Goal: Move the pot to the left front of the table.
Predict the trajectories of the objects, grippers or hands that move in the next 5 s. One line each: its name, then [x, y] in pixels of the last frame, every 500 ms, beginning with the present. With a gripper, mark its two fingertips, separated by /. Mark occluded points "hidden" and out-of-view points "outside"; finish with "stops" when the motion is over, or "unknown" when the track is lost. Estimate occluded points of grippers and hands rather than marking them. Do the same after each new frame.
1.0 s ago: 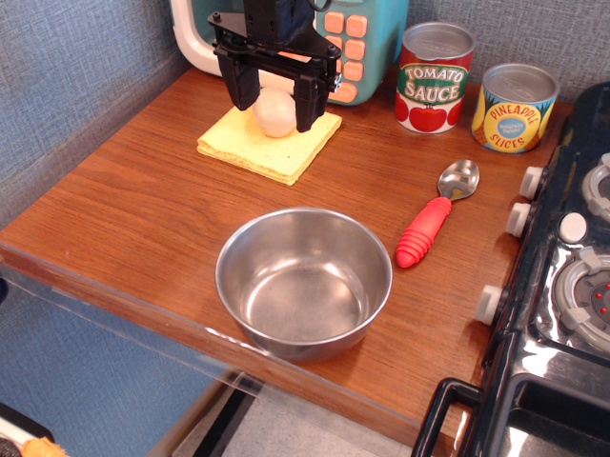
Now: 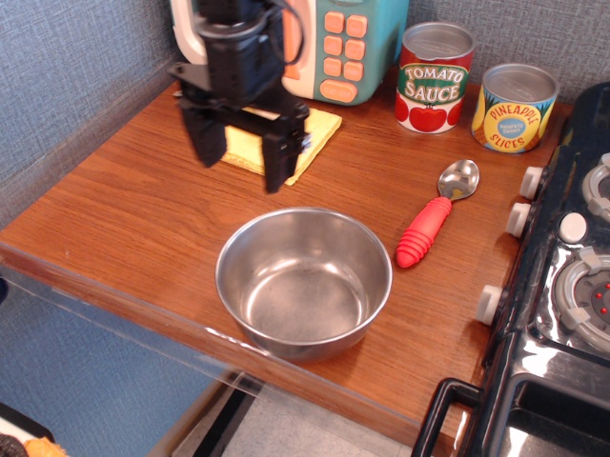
silver metal pot: [304, 284] [304, 284] [304, 284] [307, 283] [320, 277] [309, 247] [300, 132] [198, 139] [129, 159] [130, 173] [125, 176]
black robot gripper: [211, 165]/[274, 191] [194, 207]/[259, 236] [202, 254]/[266, 281] [219, 266]/[260, 283] [234, 270]/[251, 280] [222, 241]/[239, 252] [212, 139]/[229, 149] [117, 144]/[135, 154] [54, 162]/[71, 170] [56, 173]/[78, 179] [47, 174]/[95, 181]

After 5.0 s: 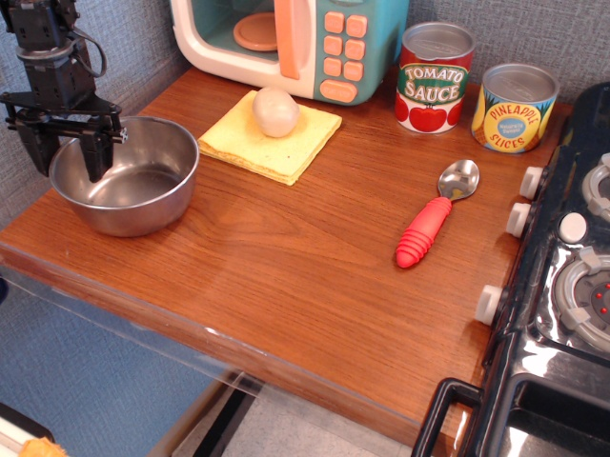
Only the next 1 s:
black robot gripper: [47, 174]/[95, 181] [87, 117]/[141, 134] [137, 89]/[192, 114]

